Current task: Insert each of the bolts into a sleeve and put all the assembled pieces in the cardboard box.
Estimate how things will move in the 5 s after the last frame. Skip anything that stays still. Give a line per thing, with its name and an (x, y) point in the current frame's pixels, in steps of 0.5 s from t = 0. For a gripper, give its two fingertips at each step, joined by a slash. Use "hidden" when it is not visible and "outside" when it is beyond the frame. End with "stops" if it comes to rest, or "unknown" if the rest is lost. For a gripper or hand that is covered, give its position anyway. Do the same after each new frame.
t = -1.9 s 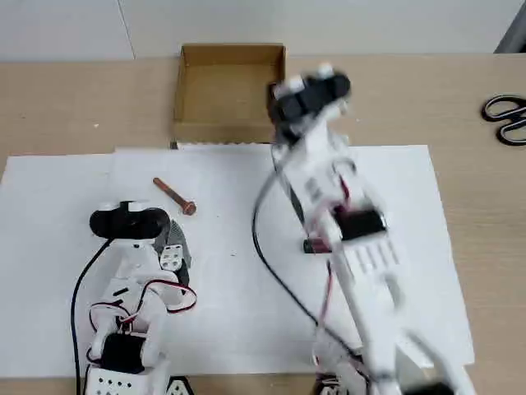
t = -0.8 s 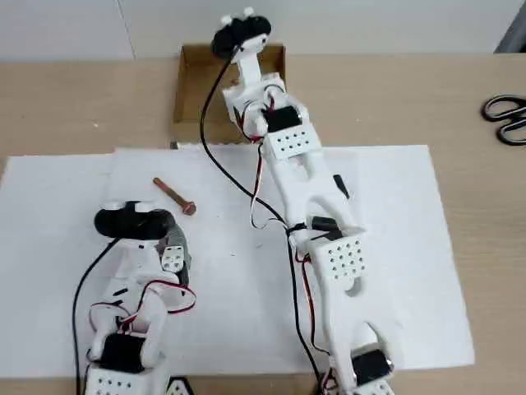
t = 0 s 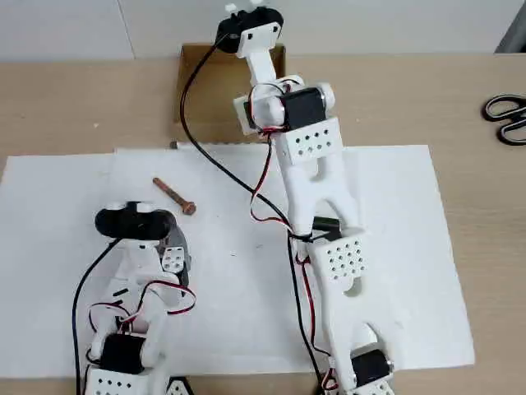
left gripper: (156, 221)/(170, 220) (156, 221)/(170, 220) (156, 221)/(170, 220) (156, 221)/(170, 220) (156, 221)/(170, 220) (156, 224)/(170, 223) (156, 227)/(170, 226) (137, 231)/(151, 230) (135, 211)/(148, 216) (132, 227)/(139, 244) (135, 239)/(137, 265)
right gripper: (254, 103)/(271, 100) (274, 123)/(295, 120) (306, 151)/(330, 147) (328, 182)/(353, 177) (332, 190)/(350, 185) (338, 178)/(355, 174) (344, 165)/(361, 163) (375, 213)/(392, 214) (396, 249)/(413, 254) (409, 260)/(427, 265) (412, 262)/(429, 267)

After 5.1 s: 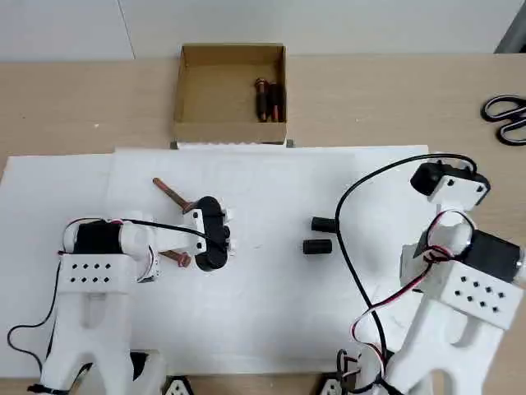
copper bolt: (170, 254) (170, 254) (170, 254) (170, 254) (170, 254) (170, 254) (165, 254) (161, 255) (173, 211) (183, 191) (193, 180)
left gripper: (136, 241)/(137, 268) (143, 241)/(143, 268) (150, 242)/(148, 267) (157, 242)/(153, 266) (163, 243)/(160, 265) (168, 245)/(165, 263) (170, 248)/(169, 260) (169, 249)/(168, 260) (170, 206)/(178, 216) (176, 182)/(188, 184) (180, 169)/(195, 164)
right gripper: (412, 262)/(429, 267) (411, 262)/(428, 267) (411, 263)/(428, 268) (410, 263)/(427, 268) (410, 263)/(427, 268) (410, 263)/(427, 268) (410, 263)/(427, 268) (410, 263)/(427, 268) (400, 232)/(419, 235) (355, 236)/(373, 232) (306, 243)/(323, 233)

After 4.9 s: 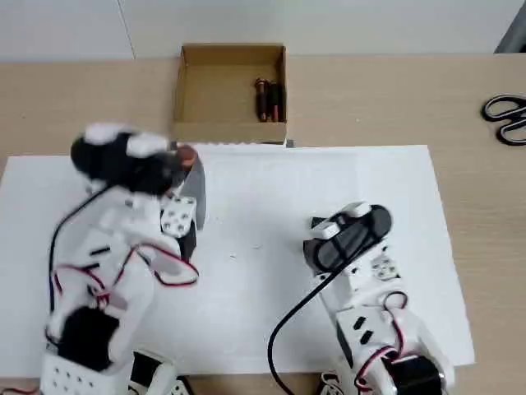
copper bolt: (192, 174) (197, 199) (207, 204) (230, 221) (233, 226) (232, 228) (237, 242) (245, 257) (256, 253) (310, 224) hidden
black sleeve: hidden (273, 249) (255, 251) (255, 250) (254, 250) (249, 254) hidden hidden (256, 254) hidden hidden
left gripper: (180, 164)/(196, 159) (179, 186)/(195, 180) (187, 192)/(204, 185) (214, 207)/(230, 201) (218, 212)/(235, 206) (219, 214)/(235, 208) (226, 231)/(242, 226) (229, 247)/(252, 258) (210, 237)/(243, 244) (166, 214)/(179, 213) (159, 212)/(173, 211)
right gripper: (318, 239)/(335, 230) (265, 254)/(280, 242) (248, 257)/(262, 244) (247, 256)/(261, 243) (246, 256)/(260, 243) (242, 260)/(256, 247) (239, 264)/(253, 251) (240, 265)/(254, 252) (247, 259)/(261, 246) (301, 230)/(317, 221) (314, 227)/(331, 218)

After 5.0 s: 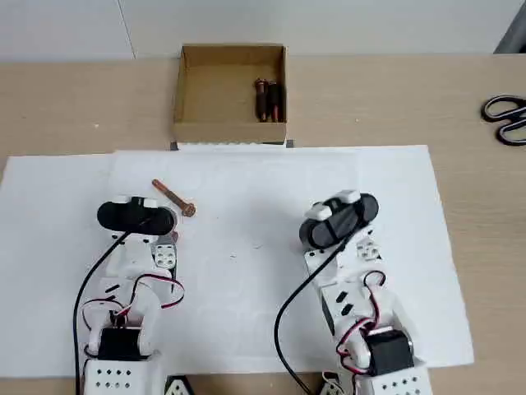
copper bolt: hidden (298, 134) (267, 93) (238, 89) (242, 96) (250, 102) stops
black sleeve: hidden (298, 136) (267, 94) hidden hidden (250, 104) stops
right gripper: (314, 227)/(331, 218) (292, 152)/(310, 145) (258, 96)/(274, 90) (231, 92)/(246, 86) (235, 98)/(250, 93) (243, 103)/(260, 98) (256, 116)/(277, 110) (278, 184)/(292, 170) (298, 236)/(307, 215) (309, 254)/(316, 231) (314, 254)/(318, 235)

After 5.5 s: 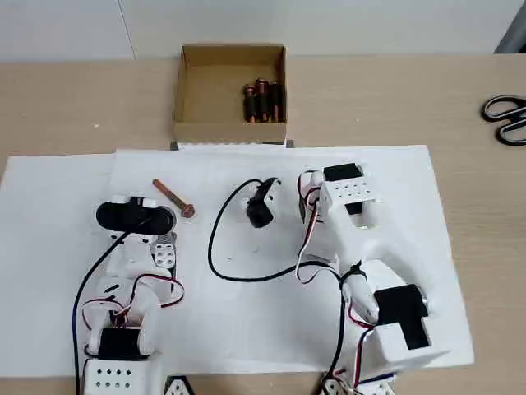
left gripper: (159, 212)/(173, 211) (159, 212)/(173, 211) (159, 212)/(173, 211) (142, 213)/(155, 212) (123, 202)/(137, 203) (123, 201)/(136, 210) (132, 211)/(140, 231) (142, 218)/(145, 242) (152, 224)/(155, 244) (156, 227)/(157, 241) (156, 225)/(158, 236)
right gripper: (317, 253)/(319, 238) (318, 233)/(324, 219) (344, 222)/(357, 221) (374, 233)/(389, 240) (394, 254)/(410, 264) (402, 266)/(420, 275) (408, 272)/(426, 280) stops

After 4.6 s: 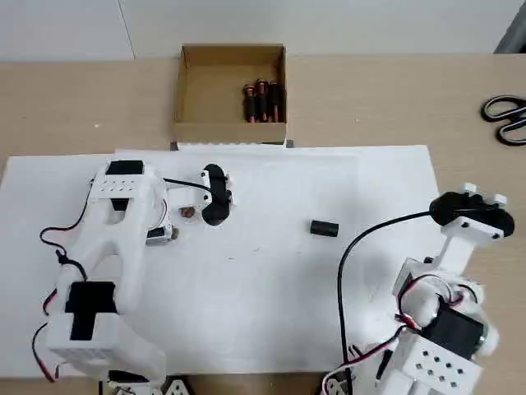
copper bolt: (154, 232) (154, 229) (164, 175) (175, 122) (179, 116) (178, 142) (180, 170) (194, 207) (211, 217) (218, 222) (224, 225)
black sleeve: hidden hidden hidden (389, 226) (373, 225) (347, 224) (313, 225) hidden hidden hidden hidden
left gripper: (156, 228)/(158, 240) (156, 224)/(159, 235) (165, 171)/(171, 180) (174, 118)/(184, 124) (174, 109)/(187, 112) (169, 131)/(185, 128) (166, 154)/(184, 148) (179, 193)/(195, 187) (196, 204)/(212, 197) (204, 208)/(220, 202) (210, 211)/(227, 205)
right gripper: (408, 272)/(426, 278) (408, 272)/(426, 278) (396, 253)/(414, 257) (384, 235)/(403, 235) (363, 228)/(383, 224) (338, 227)/(356, 221) (305, 230)/(322, 221) (257, 243)/(273, 231) (236, 247)/(251, 235) (233, 247)/(248, 235) (231, 248)/(245, 235)

